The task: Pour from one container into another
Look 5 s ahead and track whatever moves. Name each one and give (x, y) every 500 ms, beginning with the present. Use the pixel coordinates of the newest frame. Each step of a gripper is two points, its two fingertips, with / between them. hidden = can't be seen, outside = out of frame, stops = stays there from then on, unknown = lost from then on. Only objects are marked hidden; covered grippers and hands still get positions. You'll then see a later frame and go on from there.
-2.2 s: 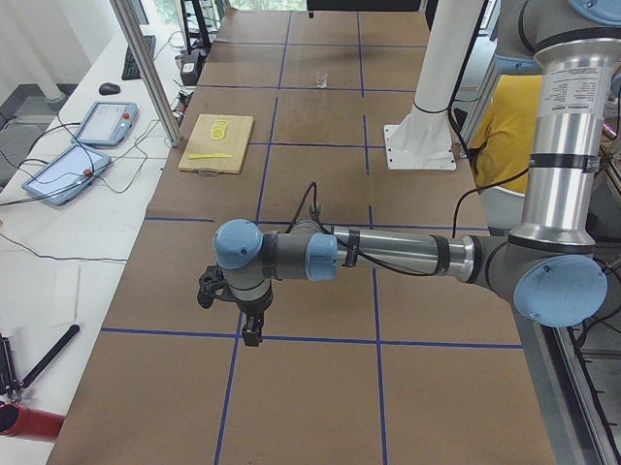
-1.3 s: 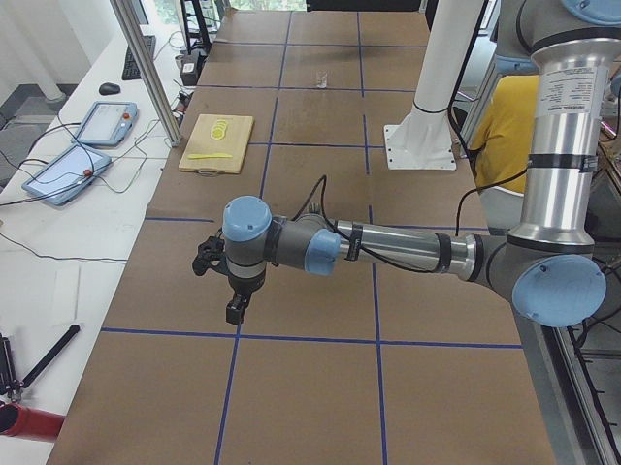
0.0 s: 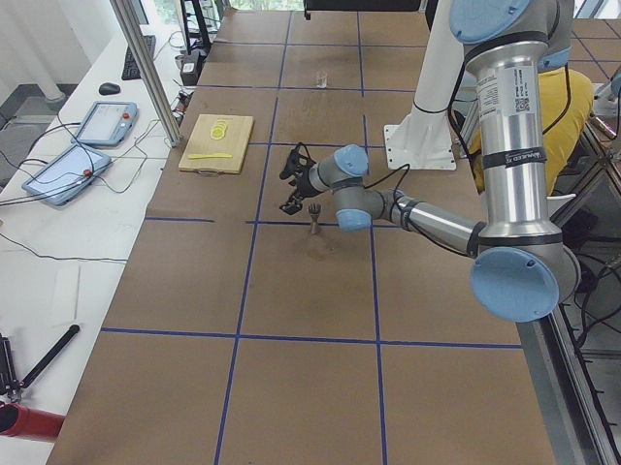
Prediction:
robot's left gripper: (284, 209)/(292, 186) (300, 207)/(305, 185) (308, 212)/(312, 192) (317, 224)/(319, 203) (317, 231)/(319, 210) (315, 229)/(317, 216) (315, 228)/(316, 217) (315, 228)/(317, 217) (313, 227)/(315, 216) stops

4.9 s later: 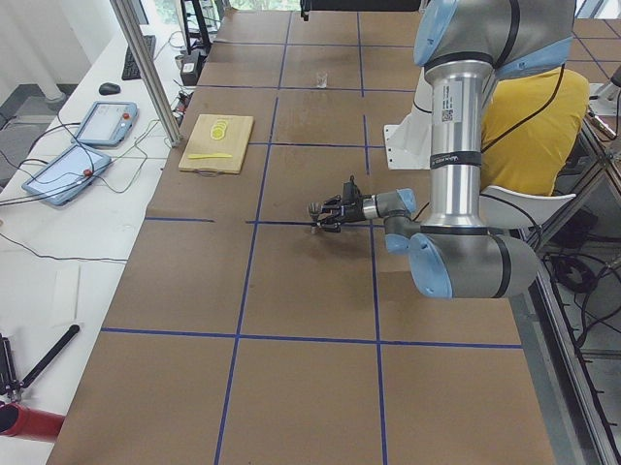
steel jigger: (314, 218) (311, 215) (308, 211) (307, 201) (308, 186) (309, 170) (305, 161) (300, 152) (297, 147) stops
robot's left gripper: (310, 224)/(312, 213) (310, 222)/(311, 215) (306, 219)/(307, 214) (304, 203)/(305, 199) (305, 179)/(306, 175) (307, 174)/(308, 170) (300, 169)/(301, 165) (295, 157)/(297, 153) (294, 150)/(296, 146) stops
robot's right gripper: (307, 20)/(304, 17) (307, 20)/(304, 17) (307, 20)/(304, 17) (299, 18)/(295, 14) (298, 32)/(291, 23) (312, 51)/(305, 41) (326, 52)/(321, 43) (331, 62)/(329, 53) (336, 72)/(335, 64) (336, 77)/(334, 69) (334, 79)/(333, 71)

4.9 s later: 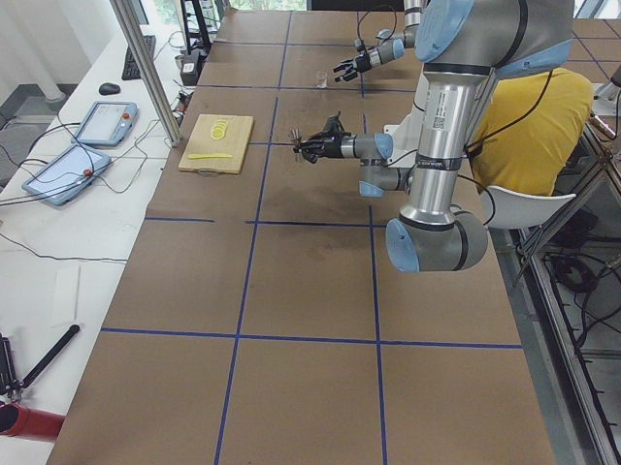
steel jigger: (296, 145) (296, 145) (296, 145) (296, 145) (296, 145) (296, 145) (296, 145) (297, 142) (299, 138) (300, 133) (302, 131)
small clear glass cup: (321, 79) (321, 79) (321, 79) (321, 79) (321, 79) (321, 79) (318, 76) (312, 79) (305, 87) (299, 92) (295, 90)
robot's left gripper: (294, 150)/(296, 146) (294, 150)/(296, 146) (294, 150)/(296, 146) (294, 150)/(296, 146) (294, 150)/(296, 147) (294, 151)/(296, 147) (294, 150)/(296, 147) (295, 147)/(297, 144) (296, 144)/(298, 141) (298, 137)/(300, 134) (299, 136)/(301, 133)
robot's right gripper: (335, 79)/(334, 70) (332, 83)/(331, 74) (328, 85)/(328, 75) (324, 85)/(324, 76) (321, 89)/(321, 80) (319, 87)/(319, 80) (316, 83)/(316, 77) (308, 82)/(307, 76) (303, 95)/(301, 89) (297, 100)/(293, 92) (293, 98)/(288, 90)

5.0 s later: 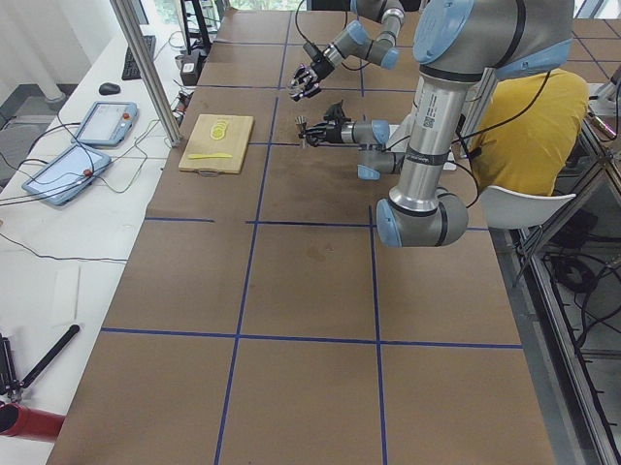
steel jigger: (302, 131) (301, 127) (301, 124) (300, 122) stops
robot's left gripper: (299, 136)/(301, 133) (299, 134)/(301, 131) (298, 129)/(300, 126) (297, 127)/(299, 124) (297, 124)/(299, 121) stops
robot's right gripper: (294, 98)/(289, 90) (299, 96)/(293, 88) (302, 94)/(295, 85) (303, 94)/(296, 85) (303, 95)/(295, 86) (302, 95)/(295, 85) (302, 94)/(294, 85) (301, 92)/(293, 83) (300, 90)/(291, 80) stops

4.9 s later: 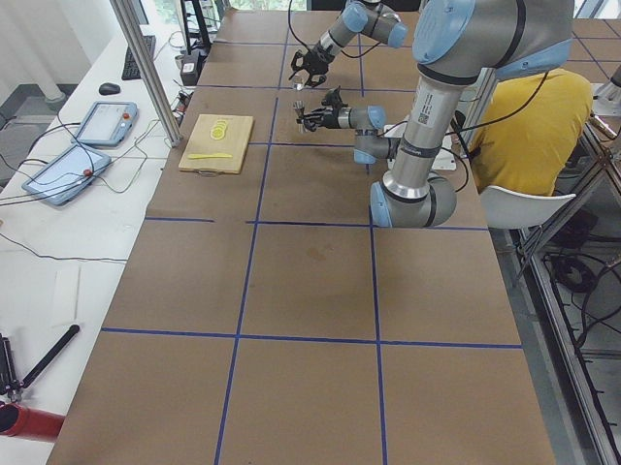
steel jigger: (300, 117) (300, 117) (300, 117) (300, 117) (299, 117) (297, 116) (295, 115) (291, 120) (281, 135) (266, 153) (265, 152)
small clear glass cup: (299, 81) (299, 81) (298, 80) (297, 79) (297, 77) (298, 74) (299, 71) (298, 66) (301, 60) (307, 58) (312, 63)
robot's left gripper: (297, 121)/(299, 118) (297, 121)/(300, 118) (298, 121)/(300, 118) (298, 121)/(300, 118) (298, 121)/(300, 118) (297, 122)/(299, 119) (294, 118)/(297, 115) (286, 130)/(288, 127) (276, 147)/(278, 143) (264, 161)/(266, 157) (261, 163)/(263, 159)
robot's right gripper: (299, 87)/(290, 78) (299, 86)/(289, 77) (298, 85)/(289, 77) (297, 84)/(288, 76) (296, 85)/(287, 75) (295, 87)/(287, 76) (296, 81)/(292, 72) (296, 71)/(297, 64) (297, 64)/(300, 58) (304, 63)/(307, 59) (311, 69)/(314, 64)

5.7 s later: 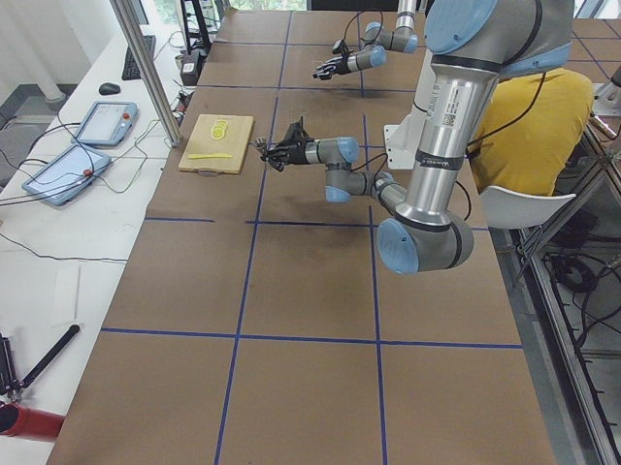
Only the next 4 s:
steel jigger: (263, 151) (263, 149) (264, 147) (264, 146) (264, 148) (270, 177) (275, 206) (282, 230) (290, 241)
robot's left gripper: (262, 159)/(264, 155) (262, 157)/(264, 152) (263, 155)/(265, 151) (263, 154)/(265, 150) (263, 154)/(265, 149) (264, 161)/(266, 157) (273, 208)/(274, 203) (285, 242)/(286, 237) (292, 250)/(292, 245)

